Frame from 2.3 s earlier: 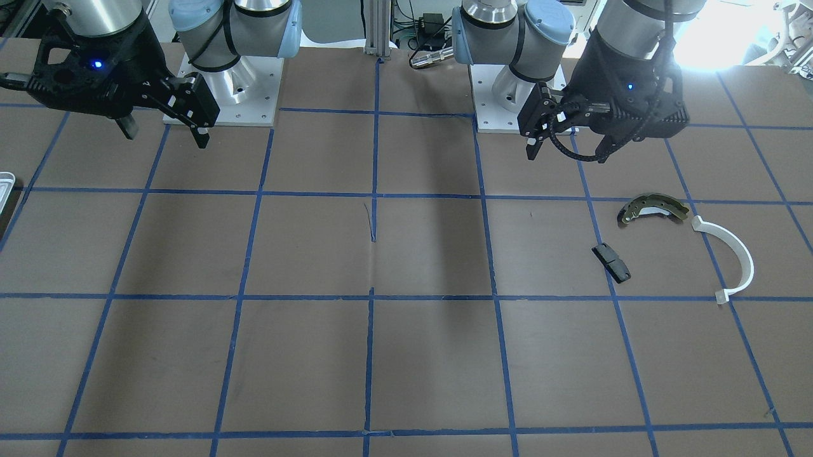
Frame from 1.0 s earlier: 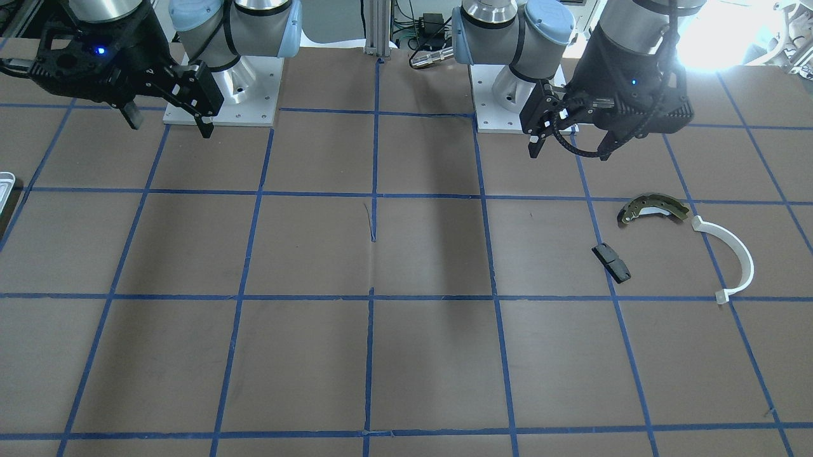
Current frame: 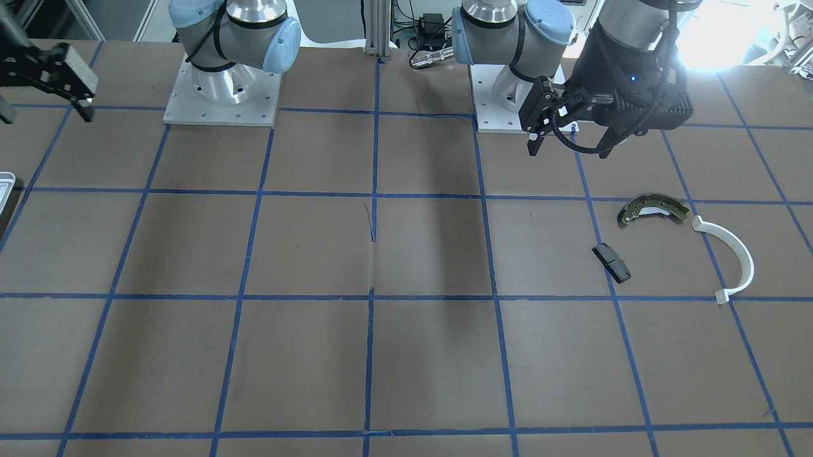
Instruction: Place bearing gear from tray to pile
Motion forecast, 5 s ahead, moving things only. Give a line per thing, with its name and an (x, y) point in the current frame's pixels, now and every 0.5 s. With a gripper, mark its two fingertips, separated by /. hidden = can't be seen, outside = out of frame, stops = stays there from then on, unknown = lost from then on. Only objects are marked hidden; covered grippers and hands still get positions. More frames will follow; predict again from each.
robot's right gripper: (30, 105)/outside outside outside outside outside outside outside outside outside (26, 148)/(9, 149) (185, 170)/(170, 169)

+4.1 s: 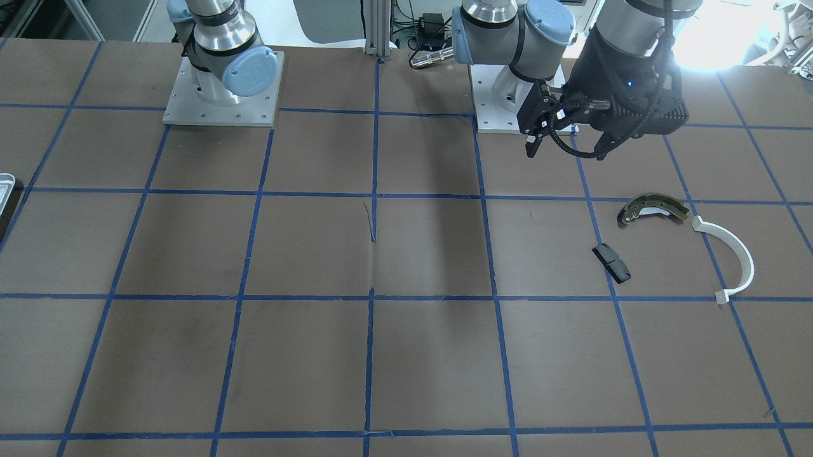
robot's left gripper: (594, 156)/(531, 154) (594, 156)/(531, 154) (594, 156)/(531, 154) (594, 156)/(531, 153) (594, 157)/(531, 155) (594, 156)/(531, 154) (595, 158)/(533, 155) (583, 169)/(522, 167) (504, 227)/(447, 227) (447, 260)/(398, 261) (432, 262)/(389, 265)
robot's right gripper: outside (52, 149)/(35, 150) (217, 180)/(202, 179) (332, 234)/(318, 234) (379, 267)/(367, 267) (396, 273)/(370, 273) (370, 276)/(317, 274) (191, 229)/(126, 228) outside outside outside

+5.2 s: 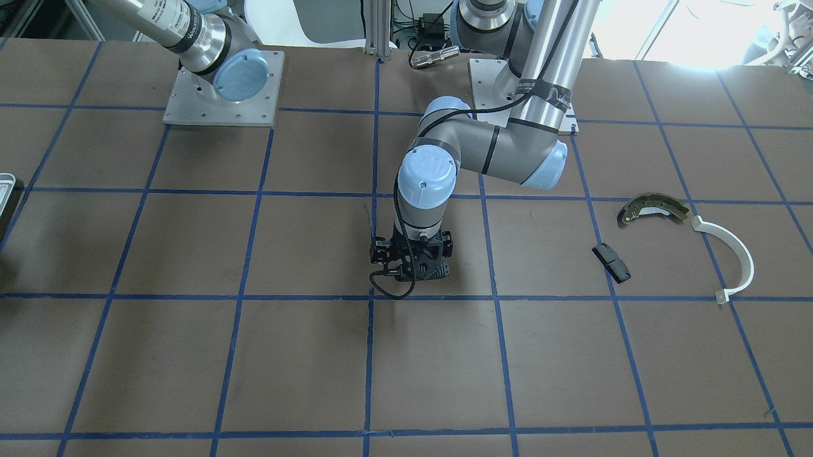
robot's left gripper: (429, 265)/(386, 269) (422, 270)/(382, 273) (409, 274)/(394, 276) (418, 277)/(404, 278) (505, 275)/(491, 275) (567, 264)/(552, 263) (629, 256)/(615, 253) (662, 250)/(646, 247) (677, 259)/(636, 253) (654, 270)/(605, 260) (611, 267)/(563, 256)
robot's right gripper: outside outside outside outside outside outside outside (122, 189)/(108, 189) (263, 224)/(251, 222) (362, 269)/(351, 268) (389, 280)/(355, 277)

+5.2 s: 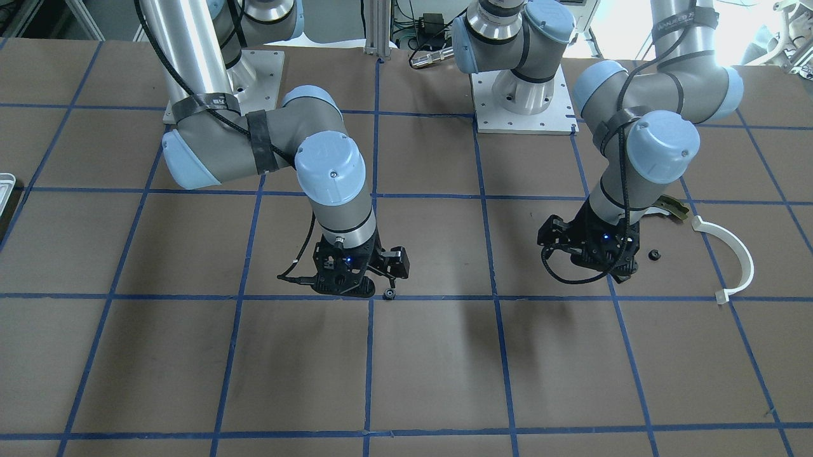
robot's left gripper: (596, 268)/(548, 257) (543, 276)/(493, 270) (458, 286)/(410, 284) (415, 280)/(369, 283) (411, 286)/(369, 291) (404, 297)/(370, 299) (395, 301)/(382, 303) (426, 305)/(414, 306) (534, 299)/(521, 299) (621, 279)/(609, 278) (661, 263)/(649, 261)
robot's right gripper: (389, 285)/(345, 281) (310, 252)/(250, 245) (232, 171)/(166, 164) (222, 169)/(156, 163) (213, 169)/(146, 162) stops

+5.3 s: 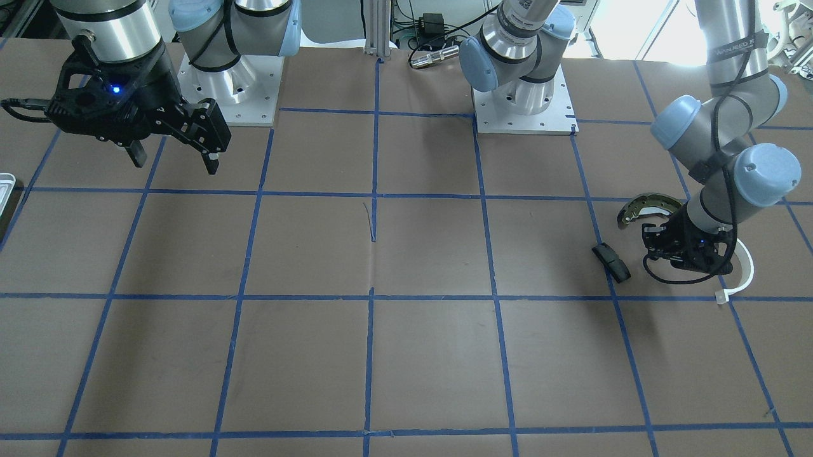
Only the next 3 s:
robot's left gripper: (662, 256)/(651, 254) (657, 254)/(646, 252) (659, 254)/(638, 251) (667, 266)/(618, 257) (586, 229)/(529, 224) (560, 170)/(501, 166) (598, 153)/(539, 154)

